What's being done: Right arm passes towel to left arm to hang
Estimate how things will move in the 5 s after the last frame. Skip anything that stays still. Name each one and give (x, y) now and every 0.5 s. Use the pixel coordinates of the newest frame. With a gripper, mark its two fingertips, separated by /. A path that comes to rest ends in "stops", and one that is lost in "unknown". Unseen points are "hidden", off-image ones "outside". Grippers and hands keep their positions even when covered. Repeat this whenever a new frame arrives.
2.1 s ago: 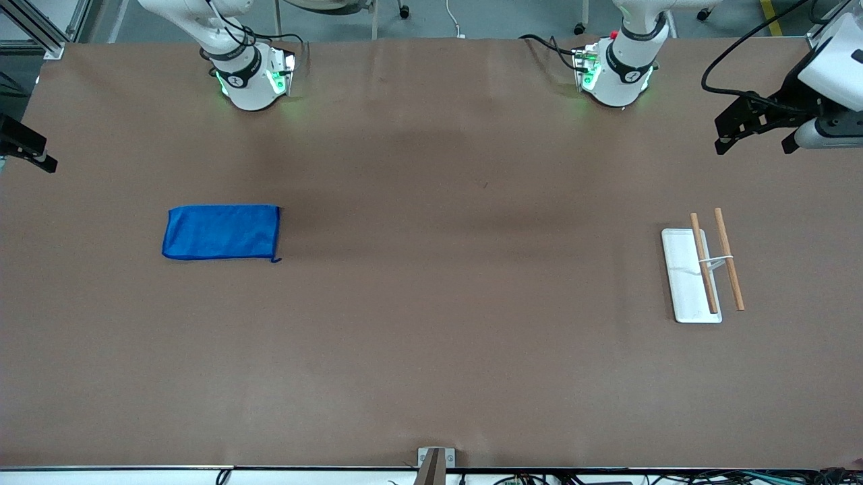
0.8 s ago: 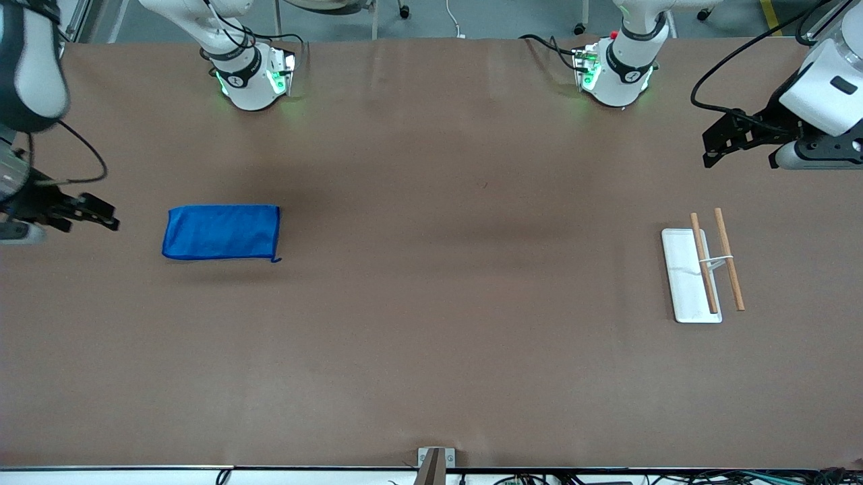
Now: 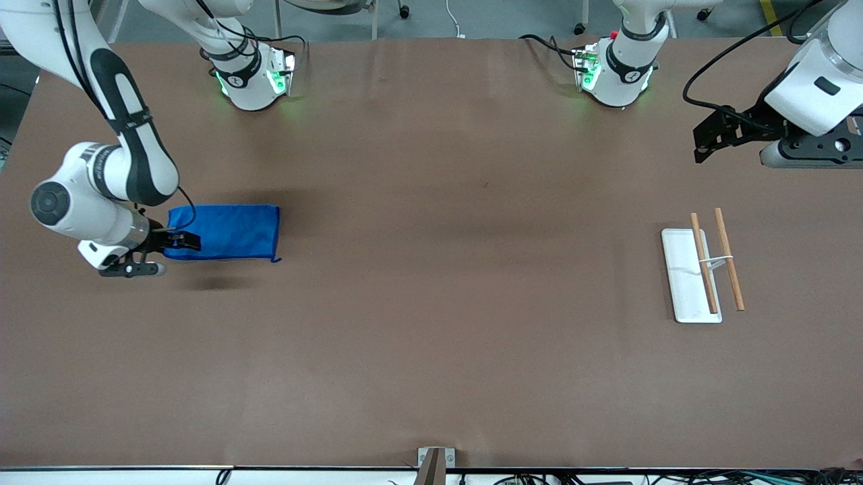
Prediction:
blue towel: (221, 232) (221, 232) (223, 232) (225, 233) (227, 234) (238, 239) (272, 242) (319, 241) (365, 240) (413, 215) (461, 187)
robot's left gripper: (698, 158)/(758, 160) (689, 156)/(749, 158) (687, 156)/(747, 158) (683, 166)/(741, 169) (670, 171)/(727, 175) (646, 183)/(700, 189) (643, 187)/(698, 193) (570, 178)/(613, 191) (515, 181)/(542, 198) (495, 202)/(497, 221) (473, 201)/(464, 214)
robot's right gripper: (163, 248)/(197, 247) (181, 244)/(213, 242) (193, 239)/(222, 236) (207, 239)/(212, 238) (209, 239)/(210, 239) (212, 242)/(214, 242) (230, 250)/(232, 250) (292, 253)/(293, 253) (354, 238)/(354, 238) (416, 210)/(416, 210) (456, 183)/(456, 182)

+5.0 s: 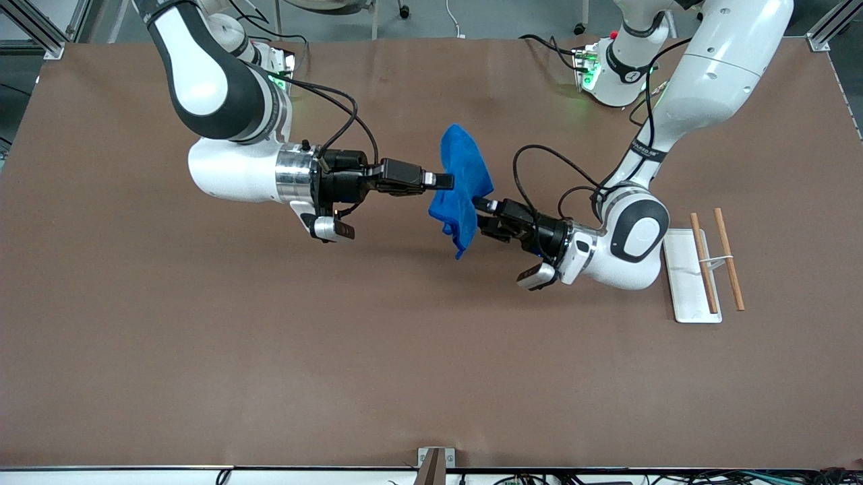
blue towel: (461, 187) (465, 185) (465, 185) (467, 185) (471, 187) (465, 211) (499, 238) (498, 247) (536, 255) (596, 262) (644, 260)
robot's left gripper: (473, 201)/(464, 214) (495, 192)/(480, 204) (486, 187)/(469, 199) (484, 188)/(468, 199) (482, 193)/(473, 198) (484, 200)/(483, 200) (497, 213)/(496, 213) (502, 236)/(502, 236) (538, 243)/(539, 243) (601, 252)/(602, 252) (660, 253)/(661, 253)
robot's right gripper: (456, 183)/(456, 182) (462, 177)/(462, 177) (462, 178)/(462, 177) (463, 177)/(463, 176) (463, 177)/(464, 176) (459, 182)/(460, 176) (414, 213)/(423, 197) (314, 250)/(335, 238) (202, 265)/(234, 259) (113, 260)/(156, 259) (65, 215)/(114, 215)

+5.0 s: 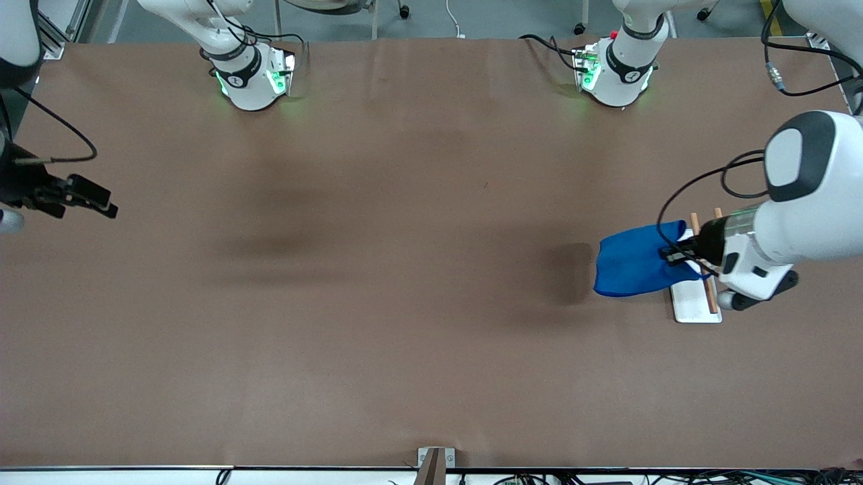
blue towel: (643, 260) (700, 256) (726, 252) (734, 252) (737, 252) (739, 253) (742, 253) (721, 256) (705, 257) stops
robot's left gripper: (659, 253)/(660, 253) (711, 246)/(712, 246) (758, 241)/(760, 241) (772, 239)/(773, 239) (777, 241)/(778, 240) (787, 243)/(788, 243) (793, 246)/(795, 246) (790, 251)/(793, 250) (783, 257)/(809, 251) (808, 266)/(855, 261) (804, 250)/(861, 251)
robot's right gripper: (66, 215)/(114, 215) (42, 197)/(94, 197) (26, 188)/(80, 187) (45, 190)/(97, 189) stops

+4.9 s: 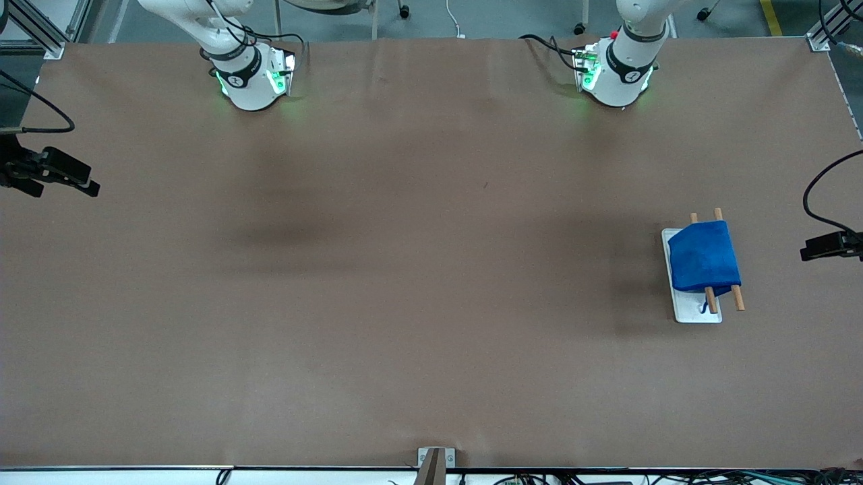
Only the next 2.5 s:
robot's left gripper: (804, 256)/(858, 256) (788, 216)/(849, 218) (755, 179)/(818, 182) (715, 148)/(774, 152) (706, 137)/(765, 141) (718, 140)/(778, 143)

